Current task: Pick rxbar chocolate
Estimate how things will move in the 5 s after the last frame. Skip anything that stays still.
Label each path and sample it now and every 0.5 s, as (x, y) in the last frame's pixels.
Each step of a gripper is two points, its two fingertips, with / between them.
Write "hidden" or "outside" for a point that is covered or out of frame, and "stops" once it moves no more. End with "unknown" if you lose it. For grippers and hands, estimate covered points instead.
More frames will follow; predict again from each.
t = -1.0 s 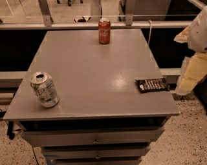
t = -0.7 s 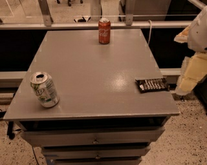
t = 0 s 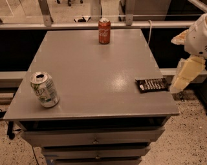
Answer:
black chocolate rxbar: (152, 85) (152, 85) (152, 85) (152, 85) (152, 85) (152, 85) (151, 84) (142, 82) (136, 78) (136, 82) (136, 83)
robot gripper: (173, 91)/(172, 41) (168, 93)/(169, 49) (170, 100)/(171, 58) (166, 103)/(169, 63) (160, 104)/(164, 66) (154, 97)/(158, 72) (152, 88)/(154, 77) (148, 76)/(147, 73) (142, 71)/(141, 68) (138, 63)/(136, 60) (138, 63)/(136, 59)

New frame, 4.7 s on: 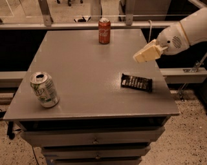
black chocolate rxbar: (136, 83) (136, 83) (136, 83) (136, 83) (136, 83) (136, 83) (136, 83) (135, 83) (134, 84) (133, 85) (132, 83)
robot gripper: (136, 60)/(134, 57) (139, 64)/(137, 60) (142, 67)/(140, 64) (143, 76)/(142, 66) (144, 90)/(146, 63) (148, 98)/(152, 65) (145, 97)/(148, 72) (142, 92)/(144, 78) (142, 90)/(144, 79) (142, 90)/(143, 80) (140, 82)/(140, 75)

